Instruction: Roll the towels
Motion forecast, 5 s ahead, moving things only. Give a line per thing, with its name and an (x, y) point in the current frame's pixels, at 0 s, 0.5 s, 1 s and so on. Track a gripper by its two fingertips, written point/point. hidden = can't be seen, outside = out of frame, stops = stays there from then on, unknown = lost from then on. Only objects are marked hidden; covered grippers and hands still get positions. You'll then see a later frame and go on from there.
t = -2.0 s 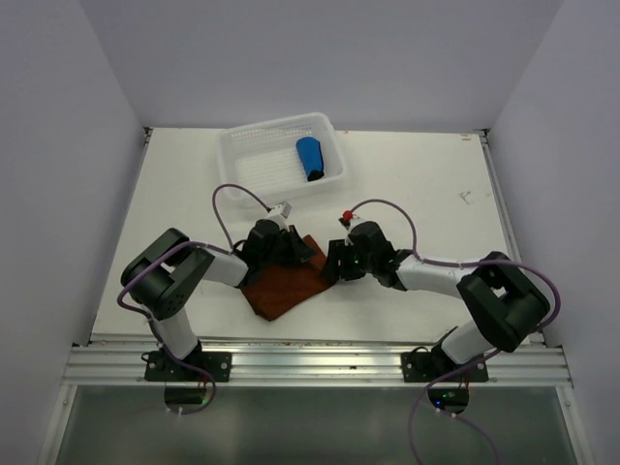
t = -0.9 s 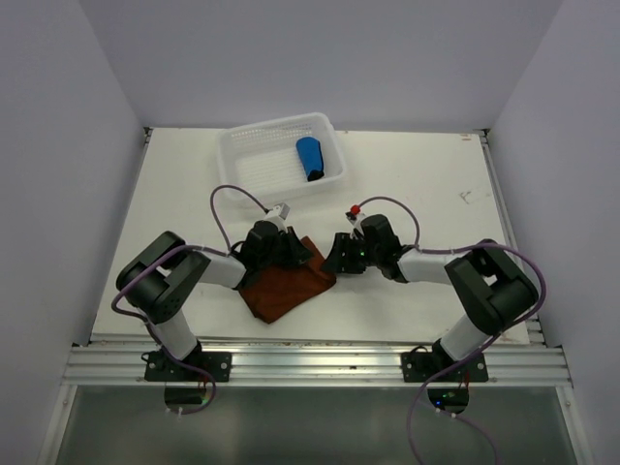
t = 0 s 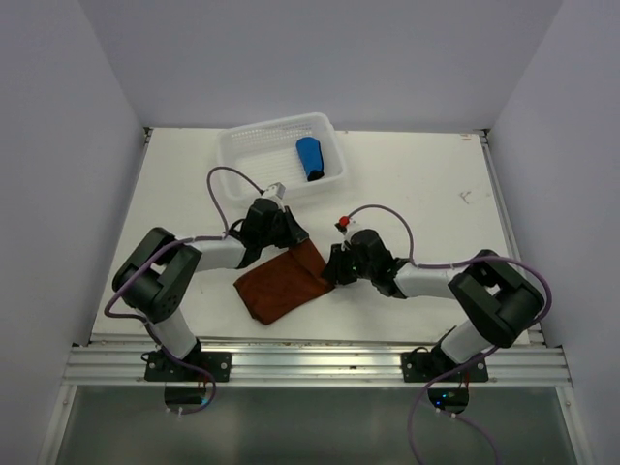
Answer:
robot's left gripper: (306, 234)/(307, 234) (303, 221)/(304, 220) (309, 242)/(310, 242) (319, 256)/(320, 256) (317, 252)/(317, 252) (307, 250)/(307, 250) (296, 231)/(297, 231) (302, 246)/(302, 246) stops
robot's right gripper: (322, 276)/(326, 275) (329, 277)/(332, 276) (331, 276)/(334, 275) (333, 277)/(336, 275) (327, 285)/(329, 282) (315, 291)/(316, 289) (309, 291)/(310, 288) (303, 291)/(303, 289) (304, 291)/(305, 288) (307, 295)/(311, 286) (308, 283)/(322, 271)

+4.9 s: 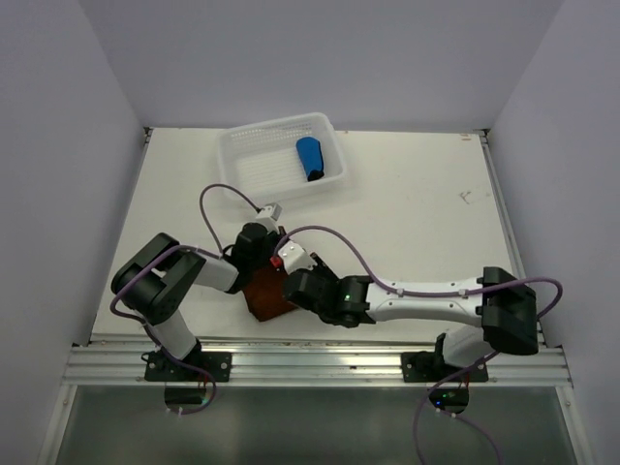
brown towel: (280, 285) (279, 286) (278, 288) (277, 290) (284, 286) (292, 278) (289, 278) (285, 279) (284, 280) (289, 281) (299, 284)
robot's left gripper: (302, 250)/(302, 250) (300, 251)/(300, 251) (296, 253)/(296, 253) (292, 254)/(292, 254) (292, 245)/(292, 245) (292, 233)/(292, 233) (286, 233)/(286, 233) (286, 239)/(286, 239) (293, 247)/(293, 247) (293, 251)/(293, 251) (297, 254)/(297, 254)
robot's right gripper: (307, 285)/(320, 273) (302, 270)/(317, 265) (302, 283)/(317, 278) (302, 285)/(307, 283) (307, 281)/(308, 281) (318, 266)/(319, 265) (308, 273)/(309, 272) (301, 274)/(301, 273) (301, 276)/(301, 275) (302, 280)/(304, 273) (311, 287)/(320, 274)

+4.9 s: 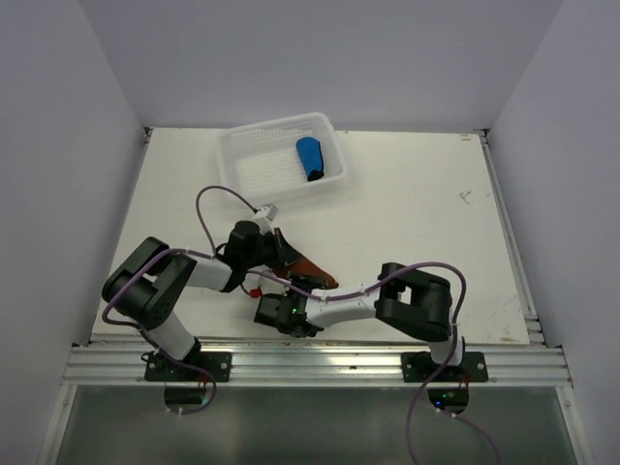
brown towel: (300, 284) (296, 286) (293, 287) (290, 287) (287, 288) (288, 291) (305, 275) (301, 276) (296, 281) (292, 286) (293, 286)
robot's left gripper: (299, 254)/(299, 254) (296, 253)/(296, 253) (295, 252)/(295, 252) (294, 252)/(294, 252) (292, 252)/(292, 252) (287, 238)/(287, 238) (288, 221)/(288, 221) (289, 224)/(289, 224) (300, 235)/(300, 235) (294, 263)/(294, 263) (290, 267)/(290, 267)
robot's right gripper: (316, 288)/(320, 276) (302, 287)/(315, 273) (321, 259)/(338, 251) (311, 273)/(325, 269) (311, 282)/(316, 280) (312, 286)/(313, 286) (331, 271)/(331, 270) (318, 279)/(318, 279) (308, 285)/(308, 284) (307, 288)/(308, 286) (300, 295)/(311, 282)

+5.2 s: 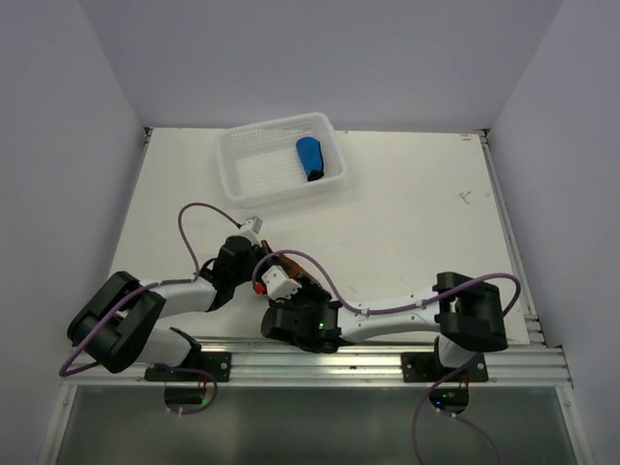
robot's left gripper: (290, 268)/(290, 268) (288, 270)/(288, 270) (286, 271)/(286, 271) (285, 272)/(285, 272) (285, 273)/(285, 273) (286, 248)/(286, 248) (289, 247)/(289, 247) (301, 251)/(301, 251) (304, 272)/(304, 272) stops
robot's right gripper: (300, 293)/(313, 280) (308, 278)/(325, 271) (297, 290)/(307, 286) (298, 299)/(308, 293) (302, 301)/(303, 300) (309, 297)/(310, 296) (314, 290)/(315, 289) (309, 292)/(310, 291) (309, 294)/(311, 292) (311, 302)/(322, 288) (306, 290)/(330, 272)

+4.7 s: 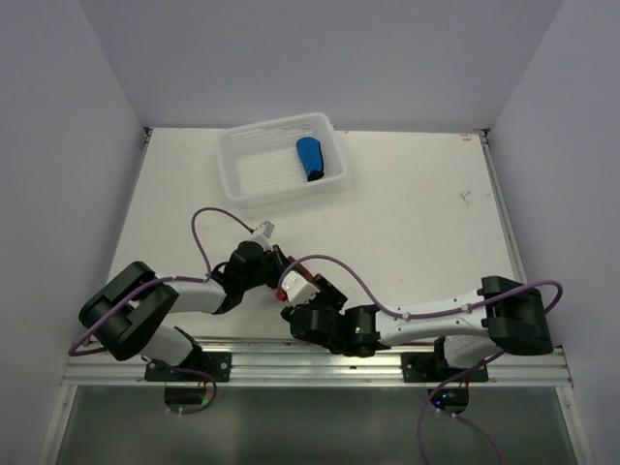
brown towel: (303, 285) (303, 287) (302, 288) (301, 290) (292, 294) (287, 280) (275, 234) (263, 187) (260, 158) (271, 160) (282, 163)
robot's left gripper: (304, 273)/(304, 273) (303, 273)/(303, 273) (301, 275)/(301, 275) (300, 276)/(300, 276) (293, 255)/(293, 255) (251, 212)/(251, 212) (222, 212)/(222, 212) (222, 215)/(222, 215) (219, 213)/(219, 213) (222, 214)/(222, 214) (226, 216)/(226, 216)
robot's right gripper: (303, 306)/(321, 286) (303, 286)/(326, 271) (300, 299)/(320, 287) (302, 301)/(313, 294) (299, 304)/(308, 297) (296, 286)/(303, 279) (249, 213)/(257, 206) (243, 161)/(251, 158) (262, 173)/(270, 172) (279, 180)/(286, 179) (289, 177)/(297, 175)

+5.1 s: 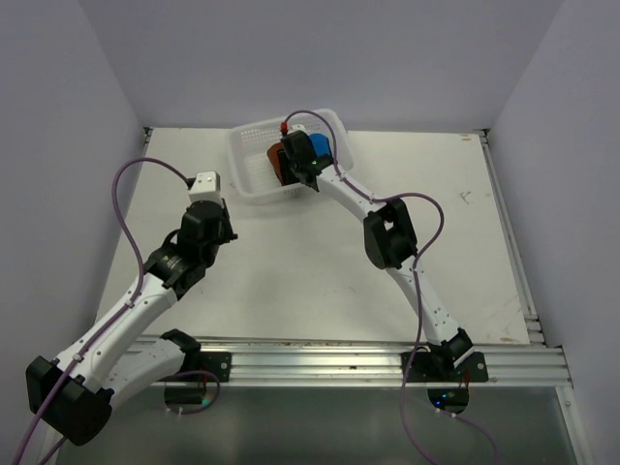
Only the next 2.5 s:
robot's left gripper: (227, 217)/(227, 217) (228, 217)/(228, 217) (231, 218)/(231, 218) (219, 218)/(241, 216) (186, 203)/(224, 196) (183, 221)/(220, 215)
robot's right gripper: (288, 177)/(301, 174) (285, 178)/(307, 172) (282, 171)/(308, 164) (287, 149)/(317, 141) (379, 172)/(417, 172) (397, 216)/(435, 220)

